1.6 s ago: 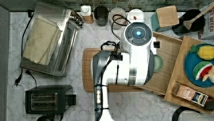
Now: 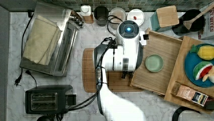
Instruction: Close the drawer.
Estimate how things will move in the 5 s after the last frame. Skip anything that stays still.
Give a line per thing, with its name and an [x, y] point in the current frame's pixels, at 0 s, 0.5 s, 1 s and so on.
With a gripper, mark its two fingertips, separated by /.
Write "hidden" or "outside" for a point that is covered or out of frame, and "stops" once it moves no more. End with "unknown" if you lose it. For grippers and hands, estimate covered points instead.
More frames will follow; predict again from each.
wooden drawer with black handle: [158, 63] [158, 63] [158, 63] [158, 63] [158, 63] [159, 63] [163, 64] [172, 67] [184, 71] [190, 73] [190, 73]
small green bowl: [154, 63] [154, 63] [154, 63] [154, 63] [154, 63] [155, 63] [159, 64] hidden hidden hidden hidden
gripper: [125, 51]/[123, 49] [125, 52]/[123, 50] [124, 49]/[121, 48] [123, 51]/[120, 50] [125, 53]/[122, 52] [129, 53]/[126, 52] [133, 54]/[130, 53] [143, 56]/[140, 56] [159, 61]/[156, 60] [164, 62]/[161, 61] [164, 61]/[161, 61]

